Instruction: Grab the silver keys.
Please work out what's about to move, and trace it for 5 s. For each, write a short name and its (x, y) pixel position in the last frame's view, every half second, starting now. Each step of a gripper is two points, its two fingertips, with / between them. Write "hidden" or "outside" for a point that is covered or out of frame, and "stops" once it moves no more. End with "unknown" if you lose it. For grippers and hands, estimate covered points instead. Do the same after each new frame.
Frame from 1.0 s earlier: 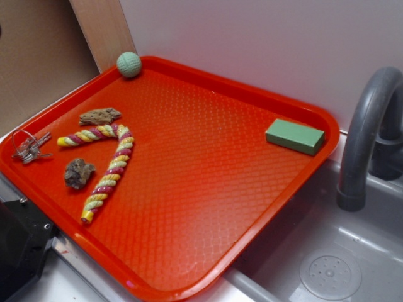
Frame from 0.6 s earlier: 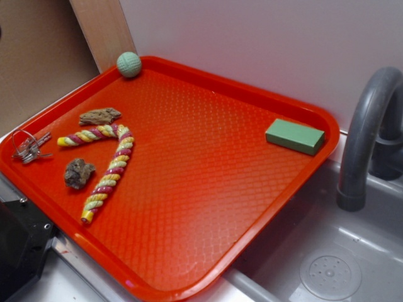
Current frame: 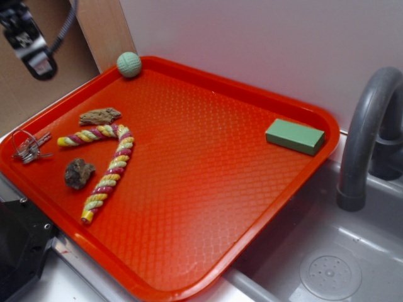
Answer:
silver keys on a ring: (30, 148) (30, 148) (30, 148) (30, 148) (30, 148) (30, 148) (31, 148) (41, 138) (80, 155) stops
robot's right gripper: (35, 44)/(48, 67) (27, 71)/(10, 95) outside (4, 97)/outside (25, 112)/outside (53, 139)/(35, 158) (49, 148)/(41, 156) (36, 139)/(30, 146) (54, 57)/(58, 64) (61, 34)/(71, 37) (23, 70)/(52, 75)

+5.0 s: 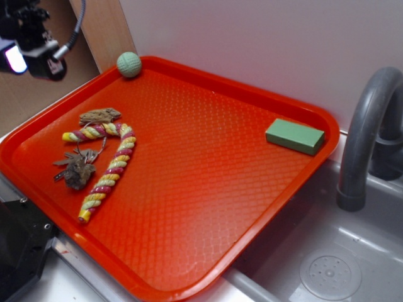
silver keys on a ring: (80, 155) (80, 155) (80, 155) (80, 155) (80, 155) (80, 155) (80, 155) (80, 156) (79, 156) (100, 104) (96, 26)
robot's right gripper: (23, 70)/(52, 75) (47, 100)/(83, 112) (108, 111)/(139, 125) (104, 104)/(135, 115) (84, 94)/(116, 105) (79, 113)/(111, 126) (79, 120)/(109, 136) (78, 133)/(100, 145) (84, 137)/(93, 143) (87, 97)/(96, 101) outside

